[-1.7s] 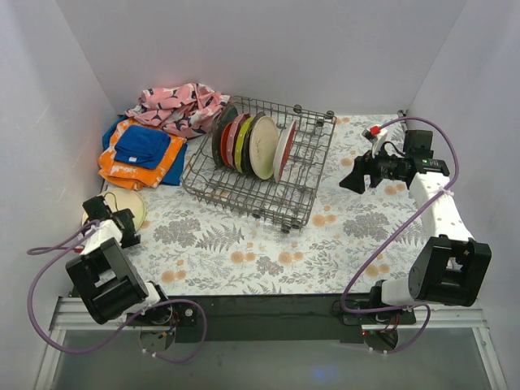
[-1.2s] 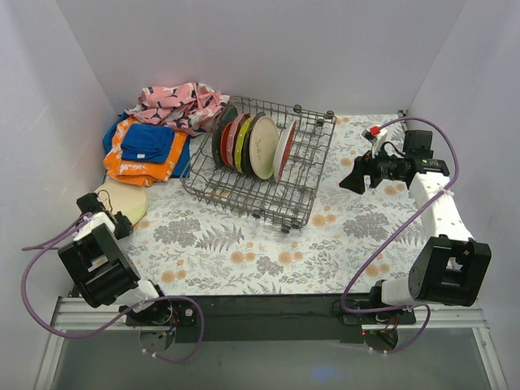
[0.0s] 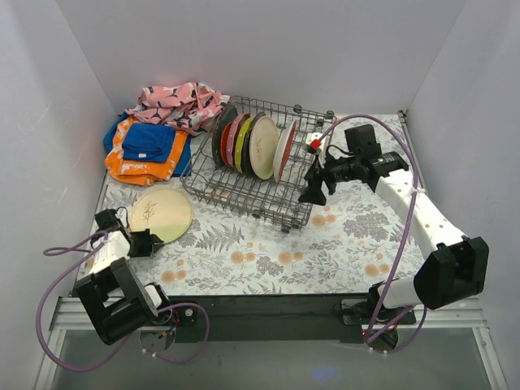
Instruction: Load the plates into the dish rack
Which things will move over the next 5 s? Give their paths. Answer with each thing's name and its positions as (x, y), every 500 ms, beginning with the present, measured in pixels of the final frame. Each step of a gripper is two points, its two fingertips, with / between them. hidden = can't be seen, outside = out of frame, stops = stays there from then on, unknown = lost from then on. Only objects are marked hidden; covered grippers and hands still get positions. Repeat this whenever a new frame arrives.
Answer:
cream and green plate with twig motif: (162, 216) (169, 221) (177, 226) stops
robot's left gripper: (162, 246)/(162, 244) (172, 255)/(172, 253) (168, 254)/(168, 252) (167, 253)/(168, 250) (169, 252)/(169, 249) (168, 249)/(169, 247) (168, 257)/(170, 240) (167, 257)/(170, 239) (170, 260)/(172, 248) (172, 258)/(172, 255) (168, 252)/(168, 249)
robot's right gripper: (298, 199)/(304, 179) (268, 219)/(268, 195) (246, 251)/(234, 226) (207, 260)/(198, 234) (195, 256)/(189, 232) (191, 242)/(190, 234) (197, 249)/(196, 244) (196, 252)/(196, 243) (200, 258)/(198, 240) (198, 262)/(195, 236) (201, 264)/(193, 238)

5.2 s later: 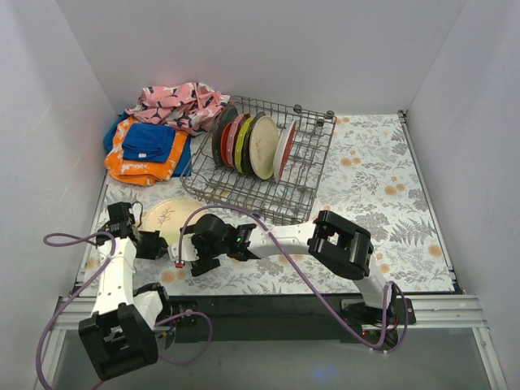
cream and green plate with twig motif: (175, 224) (176, 223) (176, 220) (177, 224) (178, 227) (179, 228) (178, 228) (175, 225) (168, 219) (162, 210) (163, 182)
robot's left gripper: (168, 251)/(168, 248) (169, 249)/(170, 247) (169, 246)/(170, 233) (168, 250)/(168, 229) (167, 242)/(167, 229) (164, 238)/(165, 223) (165, 238)/(166, 229) (163, 238)/(164, 233) (154, 231)/(156, 226) (154, 218)/(157, 214) (154, 190)/(157, 187)
robot's right gripper: (200, 259)/(193, 233) (192, 244)/(189, 224) (191, 227)/(190, 224) (190, 234)/(190, 231) (186, 238)/(186, 234) (186, 239)/(186, 236) (186, 239)/(186, 236) (192, 258)/(191, 236) (209, 270)/(202, 238) (236, 217)/(239, 185) (273, 161)/(286, 134)

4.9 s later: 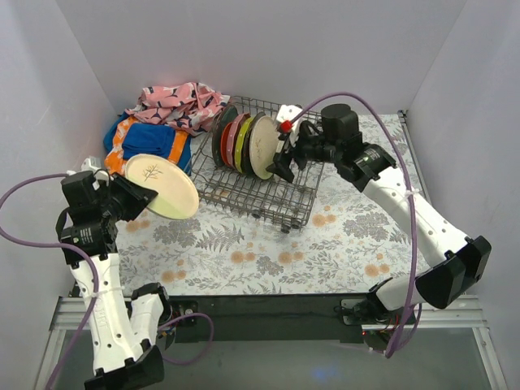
cream and green plate with twig motif: (162, 186) (175, 156) (220, 141) (277, 135) (305, 133) (311, 140) (310, 144) (306, 147) (303, 148) (301, 149) (299, 150)
robot's left gripper: (153, 194)/(156, 191) (163, 162)/(165, 159) (207, 142)/(210, 140) (266, 129)/(269, 128) (301, 130)/(305, 131) (306, 130)/(311, 131) (307, 134)/(312, 136) (310, 133)/(315, 136) (308, 134)/(312, 137) (304, 134)/(308, 136) (299, 135)/(303, 138)
robot's right gripper: (266, 167)/(278, 139) (309, 144)/(329, 124) (327, 155)/(348, 139) (343, 157)/(366, 145) (353, 159)/(377, 148) (355, 160)/(380, 151) (355, 163)/(380, 154) stops

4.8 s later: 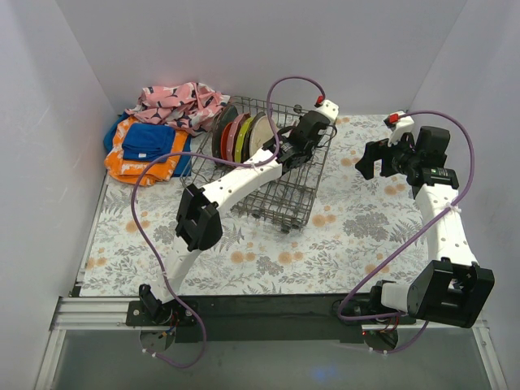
robot's left gripper: (300, 135)/(304, 138) (298, 139)/(302, 141) (295, 144)/(299, 146) (295, 147)/(299, 149) (293, 148)/(297, 150) (293, 145)/(299, 148) (292, 141)/(300, 144) (290, 135)/(299, 137) (289, 133)/(298, 135) stops

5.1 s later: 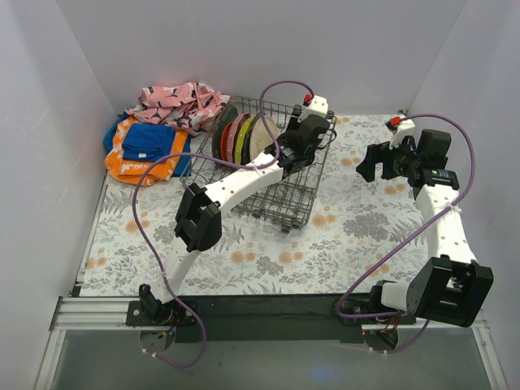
cream and green plate with twig motif: (292, 152) (292, 152) (293, 153) (310, 166) (312, 169) (312, 168) (308, 167) (303, 165) (296, 160) (290, 156) (287, 154)
red and white plate: hidden hidden hidden (303, 162) (305, 162) (304, 162) (301, 160) (297, 159) (291, 156) (286, 153) (282, 153)
robot's left gripper: (289, 129)/(298, 132) (288, 129)/(298, 131) (287, 126)/(295, 128) (278, 120)/(285, 122) (272, 121)/(280, 122) (258, 128)/(270, 129) (243, 146)/(255, 146) (239, 154)/(251, 153) (237, 160)/(249, 159) (236, 161)/(249, 160) (236, 164)/(248, 162)
robot's right gripper: (358, 168)/(382, 160) (358, 168)/(382, 160) (358, 168)/(381, 161) (352, 171)/(373, 161) (346, 178)/(361, 173) (340, 175)/(349, 173) (335, 164)/(343, 161) (322, 159)/(330, 156) (308, 155)/(316, 152) (296, 153)/(304, 149) (289, 154)/(298, 149)

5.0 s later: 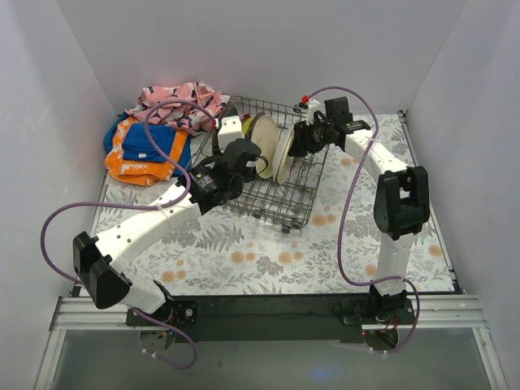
robot's left gripper: (236, 164)/(248, 162) (237, 165)/(250, 163) (238, 165)/(251, 164) (239, 166)/(251, 164) (241, 165)/(253, 163) (265, 152)/(277, 151) (270, 140)/(281, 139) (276, 139)/(287, 137) stops

